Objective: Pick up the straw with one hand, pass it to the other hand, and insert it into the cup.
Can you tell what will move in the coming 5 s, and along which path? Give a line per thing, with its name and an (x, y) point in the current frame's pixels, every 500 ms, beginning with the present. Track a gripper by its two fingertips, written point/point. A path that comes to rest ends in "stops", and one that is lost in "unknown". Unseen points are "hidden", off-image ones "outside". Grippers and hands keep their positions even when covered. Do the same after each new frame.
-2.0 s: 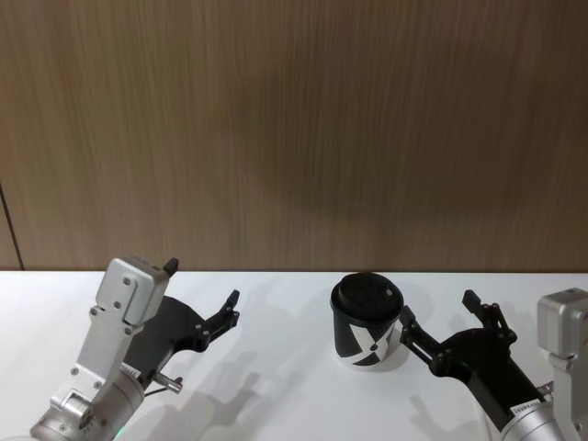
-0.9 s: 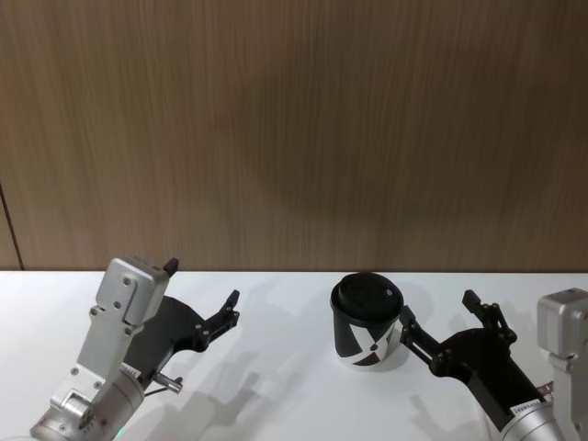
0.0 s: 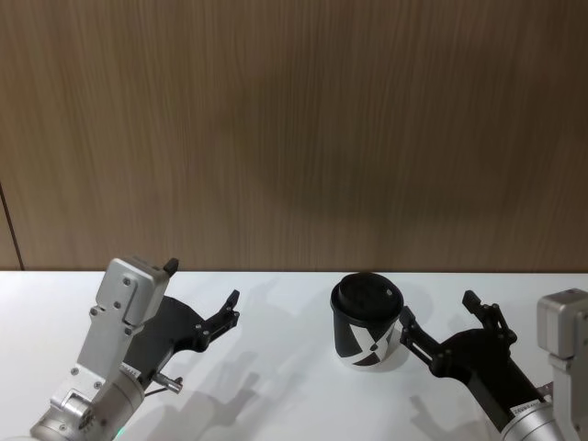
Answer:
white straw: (480, 411) (480, 411) (480, 411) (480, 411) (480, 411) (480, 411) (480, 411) (480, 411) (473, 410) (467, 410) (460, 409)
robot's right gripper: (407, 310)/(468, 293) (423, 327)/(485, 311) (439, 364)/(502, 350) (447, 399)/(509, 385) (449, 421)/(511, 407) (449, 437)/(510, 423) (447, 439)/(507, 425) (444, 438)/(504, 425) (443, 439)/(500, 428) (454, 437)/(487, 430) (469, 437)/(476, 436)

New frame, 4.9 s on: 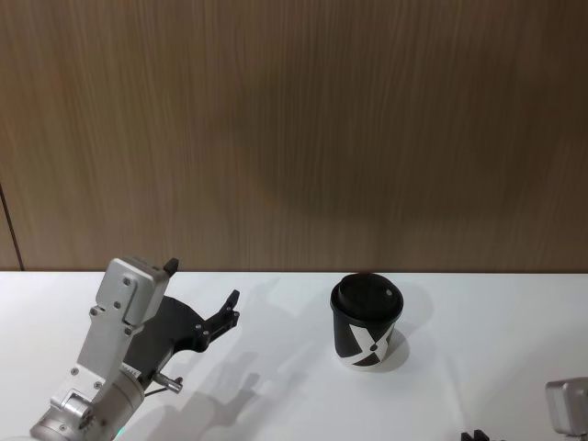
white straw: (462, 410) (453, 408) (461, 368) (474, 311) (464, 284) (434, 274) (404, 266) (394, 263) (389, 261) stops
robot's left gripper: (176, 260)/(234, 292) (176, 260)/(234, 292) (176, 260)/(234, 292) (176, 260)/(234, 292) (176, 260)/(234, 292) (176, 260)/(234, 292) (176, 260)/(234, 292) (176, 260)/(234, 292) (190, 259)/(246, 290) (210, 251)/(263, 275) (239, 236)/(284, 250)
robot's right gripper: (466, 437)/(477, 435) (472, 434)/(474, 434) (479, 396)/(481, 396) (497, 341)/(499, 340) (495, 311)/(496, 309) (469, 303)/(471, 301) (444, 294)/(446, 292) (433, 289)/(435, 287) stops

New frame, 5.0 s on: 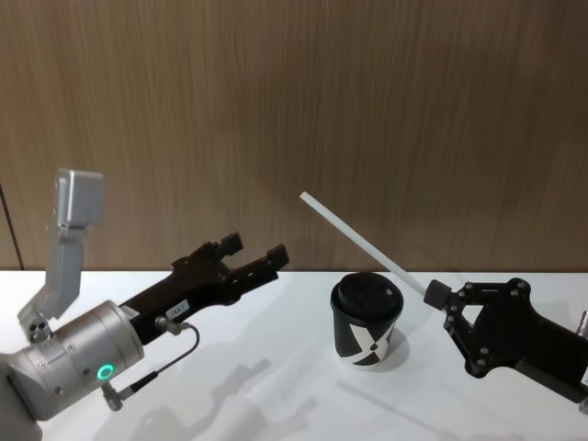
robot's left gripper: (239, 236)/(284, 250) (288, 217)/(320, 216) (318, 207)/(340, 193) (323, 211)/(341, 191) (328, 213)/(345, 192) (328, 214)/(346, 192) (330, 213)/(345, 193) (333, 208)/(341, 199) (332, 207)/(333, 206) stops
robot's right gripper: (430, 287)/(431, 285) (430, 287)/(431, 285) (430, 287)/(431, 285) (430, 287)/(431, 285) (430, 287)/(431, 285) (430, 287)/(431, 285) (430, 287)/(431, 285) (430, 287)/(431, 285) (430, 287)/(431, 285) (425, 290)/(431, 280) (412, 302)/(436, 264)

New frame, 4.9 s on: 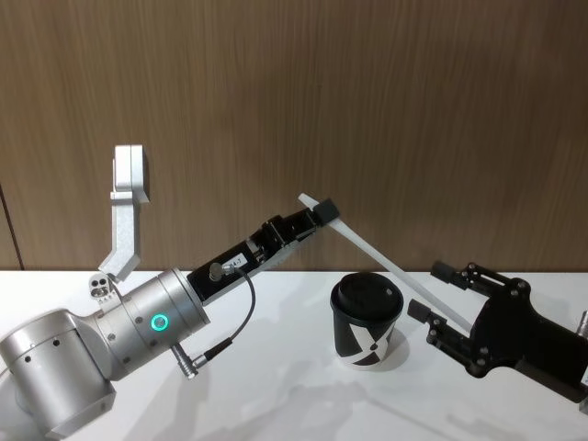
white straw: (387, 263) (385, 254) (383, 246) (380, 238) (372, 231) (363, 223) (360, 221) (363, 223) (367, 224) (370, 226) (376, 231)
robot's left gripper: (332, 207)/(333, 206) (331, 200)/(332, 199) (335, 185)/(337, 185) (352, 179)/(354, 180) (364, 180)/(366, 182) (359, 173)/(362, 175) (359, 175)/(362, 177) (362, 176)/(364, 178) (366, 176)/(368, 178) (370, 179)/(372, 181) (376, 184)/(378, 186)
robot's right gripper: (414, 299)/(435, 267) (406, 315)/(445, 254) stops

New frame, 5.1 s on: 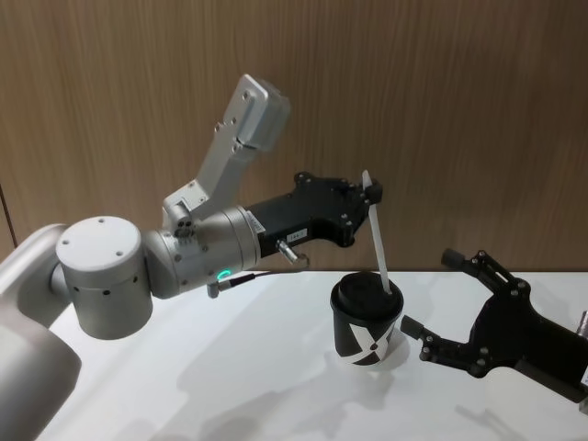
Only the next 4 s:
white straw: (377, 232) (377, 238) (378, 243) (398, 270) (402, 277) stops
robot's left gripper: (377, 186)/(379, 187) (378, 192)/(380, 194) (379, 196)/(382, 198) (375, 187)/(395, 207) (361, 179)/(402, 218) (323, 178)/(370, 217) (283, 179)/(334, 214) (272, 175)/(325, 208) (270, 173)/(324, 205)
robot's right gripper: (405, 317)/(446, 253) (405, 317)/(446, 253) (405, 317)/(446, 253) (405, 317)/(446, 253) (405, 317)/(446, 252) (404, 260)/(453, 205) (414, 188)/(472, 149) (419, 168)/(477, 137) (417, 167)/(475, 137)

